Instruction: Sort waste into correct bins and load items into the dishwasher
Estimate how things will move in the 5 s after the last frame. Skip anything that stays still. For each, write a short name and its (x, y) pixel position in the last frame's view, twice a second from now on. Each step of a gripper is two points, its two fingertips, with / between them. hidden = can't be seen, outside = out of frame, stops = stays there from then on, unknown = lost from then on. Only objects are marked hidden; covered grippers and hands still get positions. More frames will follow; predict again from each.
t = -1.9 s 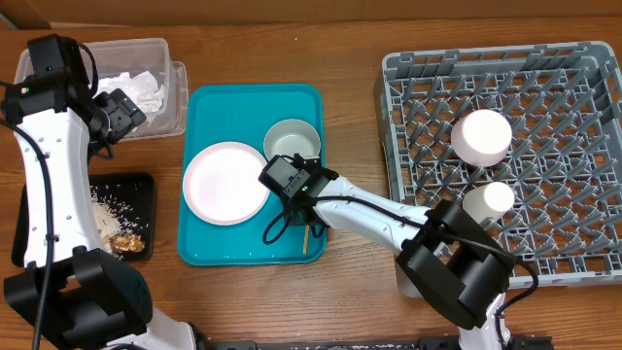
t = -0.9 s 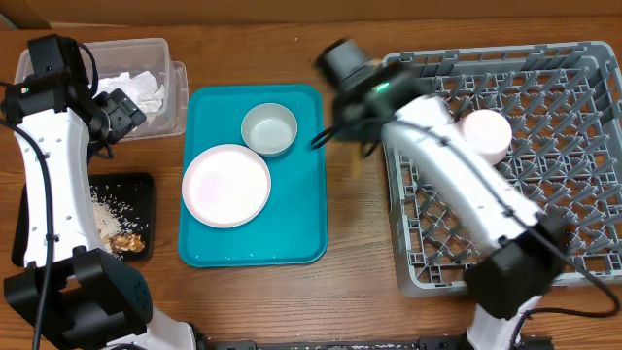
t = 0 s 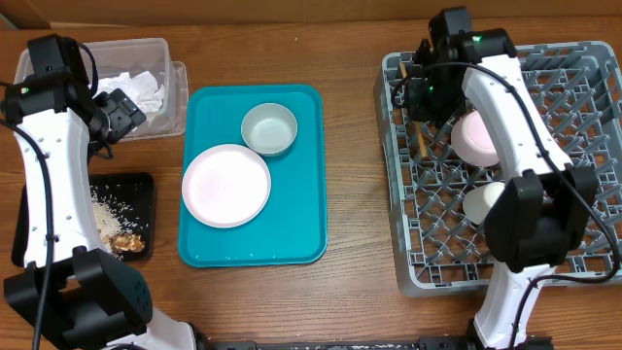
pink plate: (226, 186) (226, 186) (226, 186) (229, 191) (236, 203) (254, 200) (380, 105) (461, 57) (457, 69) (444, 83) (442, 92)
robot's right gripper: (415, 120)/(420, 119) (407, 128)/(425, 130) (301, 126)/(322, 122) (267, 192)/(283, 192) (277, 201)/(277, 201) (301, 200)/(301, 200) (428, 116)/(428, 116) (530, 82)/(530, 83) (498, 89)/(498, 89) (482, 94)/(485, 95) (408, 83)/(458, 99)

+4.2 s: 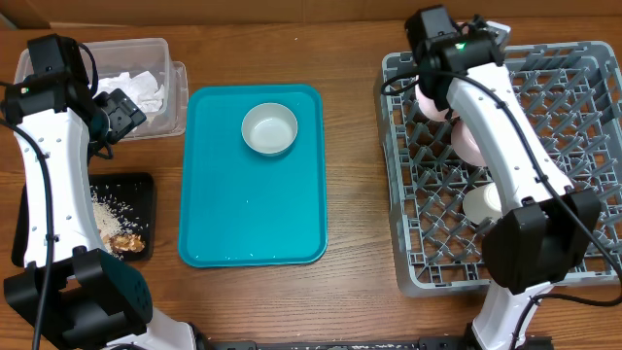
pink plate: (445, 78) (443, 87) (442, 92) stops
pale grey bowl: (269, 129) (269, 129) (269, 129) (269, 129) (269, 129) hidden (283, 147) (356, 100) (478, 114) (556, 125) (569, 125)
robot's right gripper: (484, 91)/(485, 91) (457, 97)/(504, 110) (348, 61)/(395, 71) (241, 138)/(281, 119) (258, 164)/(279, 150) (267, 176)/(271, 173) (265, 158)/(265, 158) (334, 95)/(334, 95) (467, 84)/(467, 84) (572, 105)/(572, 105) (574, 103)/(574, 103)

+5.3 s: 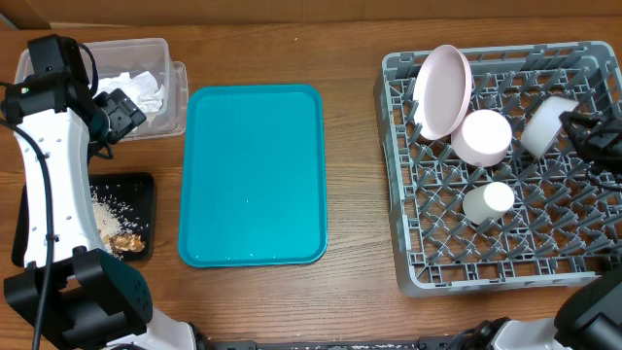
pale grey bowl: (548, 126) (555, 143) (574, 160) (573, 167) (571, 174) (571, 174) (571, 174) (571, 176) (571, 179) stops
robot's right gripper: (561, 116)/(561, 116) (567, 135)/(567, 136) (580, 169)/(580, 180) (603, 171)/(605, 182) (601, 150)/(601, 151) (595, 187)/(595, 187) (615, 152)/(615, 152) (591, 164)/(591, 165) (594, 192)/(594, 192) (608, 166)/(608, 166) (566, 185)/(567, 187)

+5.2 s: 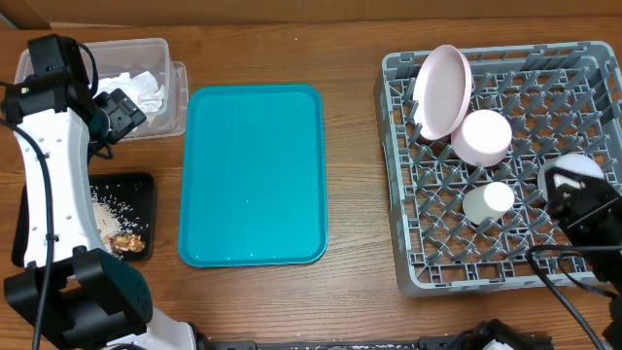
robot's right gripper: (545, 173)/(557, 190) (516, 135)/(529, 147) (363, 149)/(384, 150) (346, 145)/(385, 148) (369, 163)/(415, 168) (439, 183)/(492, 183) (458, 199)/(504, 199) (453, 193)/(496, 189) (473, 190)/(516, 200) (467, 193)/(517, 198) (466, 194)/(516, 198)

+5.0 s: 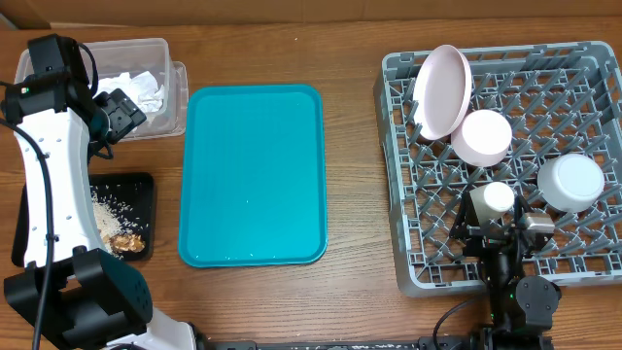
robot's left gripper: (89, 157)/(131, 122) (89, 157)/(131, 122) (87, 158)/(129, 123) (66, 167)/(115, 131) (98, 166)/(146, 136) (151, 204)/(196, 189) (156, 204)/(204, 197) (178, 202)/(226, 205) (160, 207)/(211, 203) stops

